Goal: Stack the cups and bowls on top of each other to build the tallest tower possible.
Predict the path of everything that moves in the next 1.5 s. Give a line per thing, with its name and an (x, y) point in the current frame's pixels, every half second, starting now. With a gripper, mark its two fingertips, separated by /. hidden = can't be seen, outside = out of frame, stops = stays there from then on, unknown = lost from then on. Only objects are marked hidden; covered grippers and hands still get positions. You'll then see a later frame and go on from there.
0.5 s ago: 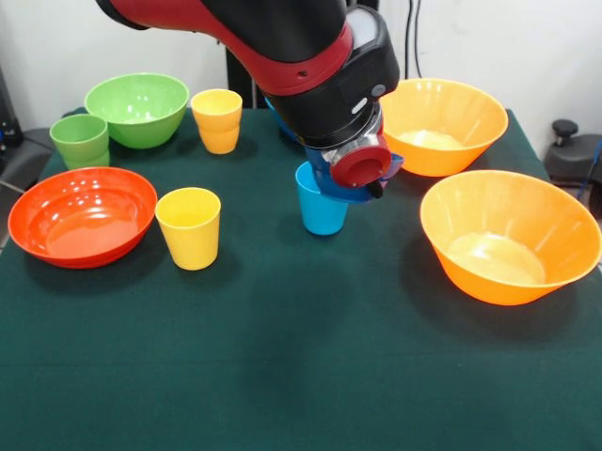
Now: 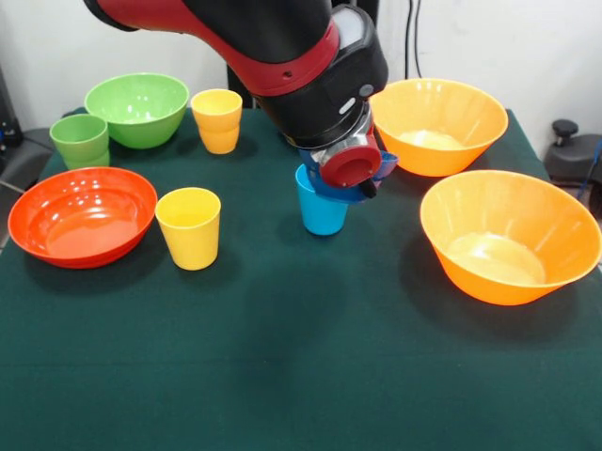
small blue bowl: (348, 165) (349, 164) (357, 154) (357, 142)
robot gripper: (373, 196)/(362, 178) (374, 195)/(363, 177) (380, 184)/(369, 166) (378, 171)/(368, 154)

